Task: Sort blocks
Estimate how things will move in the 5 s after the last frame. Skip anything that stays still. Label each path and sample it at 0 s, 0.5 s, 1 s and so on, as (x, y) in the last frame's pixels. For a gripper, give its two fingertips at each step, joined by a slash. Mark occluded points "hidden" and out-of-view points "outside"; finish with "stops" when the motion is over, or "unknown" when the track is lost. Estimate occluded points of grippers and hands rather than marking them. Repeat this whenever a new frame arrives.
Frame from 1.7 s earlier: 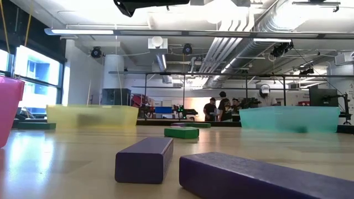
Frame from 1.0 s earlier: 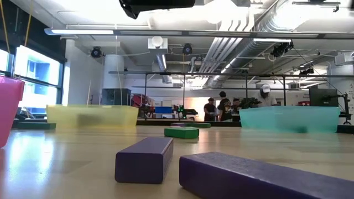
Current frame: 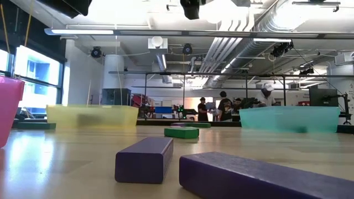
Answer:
robot's left gripper: outside outside outside outside outside outside outside (110, 23)/(110, 13) (175, 75)/(171, 76) (186, 126)/(181, 130) (202, 103)/(190, 100)
robot's right gripper: outside outside outside outside outside outside outside outside/(238, 3) (228, 15)/(228, 34) outside outside

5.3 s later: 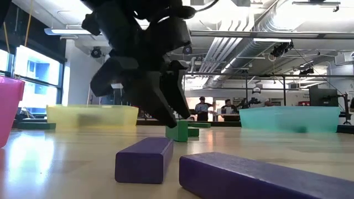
green block: (176, 130) (176, 130) (176, 130) (199, 91) hidden hidden hidden (260, 27) (266, 56) (275, 93) (281, 123)
robot's left gripper: (188, 116)/(176, 125) (180, 126)/(167, 135) (167, 136)/(165, 137) (181, 122)/(180, 123) outside outside (216, 33)/(220, 16) (215, 37)/(218, 20) stops
robot's right gripper: outside outside outside (241, 24)/(237, 39) outside/(220, 1) outside outside outside (278, 73)/(279, 73) (277, 105)/(279, 105) (278, 120)/(280, 120)

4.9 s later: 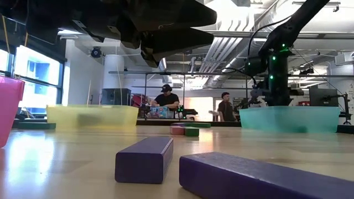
purple block: (179, 125) (179, 125) (179, 125) (179, 125) (179, 125) (179, 125) (181, 125) (183, 124) (177, 122) (148, 117) (120, 111)
robot's left gripper: (213, 39)/(217, 21) (213, 39)/(216, 22) (197, 73)/(206, 65) (184, 71)/(192, 71) (175, 78)/(182, 79) (169, 108)/(181, 109) (167, 124)/(178, 125) (169, 124)/(173, 125) (178, 112)/(180, 113) (168, 75)/(169, 75) (118, 80)/(119, 80)
robot's right gripper: (277, 119)/(279, 119) (279, 120)/(284, 120) (260, 91)/(266, 90) (242, 55)/(246, 58) (247, 61)/(251, 67) (250, 72)/(254, 79) (248, 77)/(252, 84) (250, 75)/(253, 83) (255, 72)/(258, 80) (258, 68)/(261, 78) (256, 67)/(259, 75)

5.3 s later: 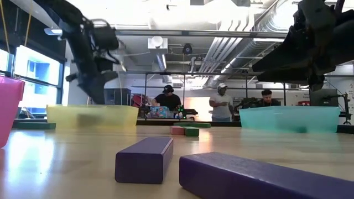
purple block: (105, 108) (102, 115) (100, 122) hidden hidden hidden hidden hidden hidden hidden hidden
robot's left gripper: (99, 101)/(101, 102) (89, 111)/(91, 112) (97, 117)/(100, 117) (96, 110)/(104, 110) (104, 78)/(110, 77) (116, 32)/(117, 26) (133, 66)/(109, 52) (157, 95)/(99, 105) (219, 35)/(215, 16) (223, 31)/(224, 10) (223, 32)/(225, 9)
robot's right gripper: (253, 69)/(257, 78) (254, 70)/(257, 79) (254, 71)/(258, 80) (255, 73)/(258, 81) (255, 73)/(258, 81) (254, 72)/(258, 81) (253, 69)/(257, 79) (253, 66)/(257, 77) (252, 15)/(251, 29) (324, 30)/(316, 47) outside

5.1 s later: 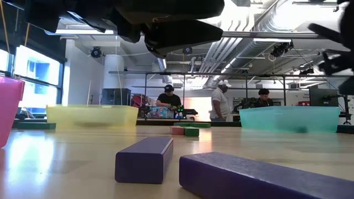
pink block: hidden hidden hidden (311, 135) (317, 136) (325, 136) (325, 137) hidden hidden hidden hidden
robot's left gripper: (223, 34)/(224, 12) (222, 37)/(223, 17) (222, 38)/(224, 19) (222, 39)/(224, 20) (222, 37)/(223, 16) (222, 37)/(223, 17) (221, 39)/(223, 19) (227, 13)/outside outside outside outside
robot's right gripper: outside outside outside (302, 105)/(302, 105) (289, 90)/(289, 90) (308, 140)/(299, 138) (290, 137)/(288, 138) outside outside outside outside

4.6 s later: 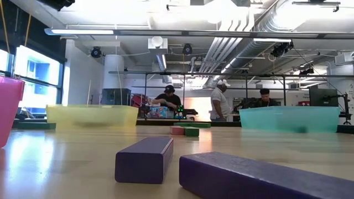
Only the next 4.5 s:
robot's left gripper: outside outside (144, 35)/(143, 32) outside outside outside outside outside (169, 10)/outside (168, 9)/outside

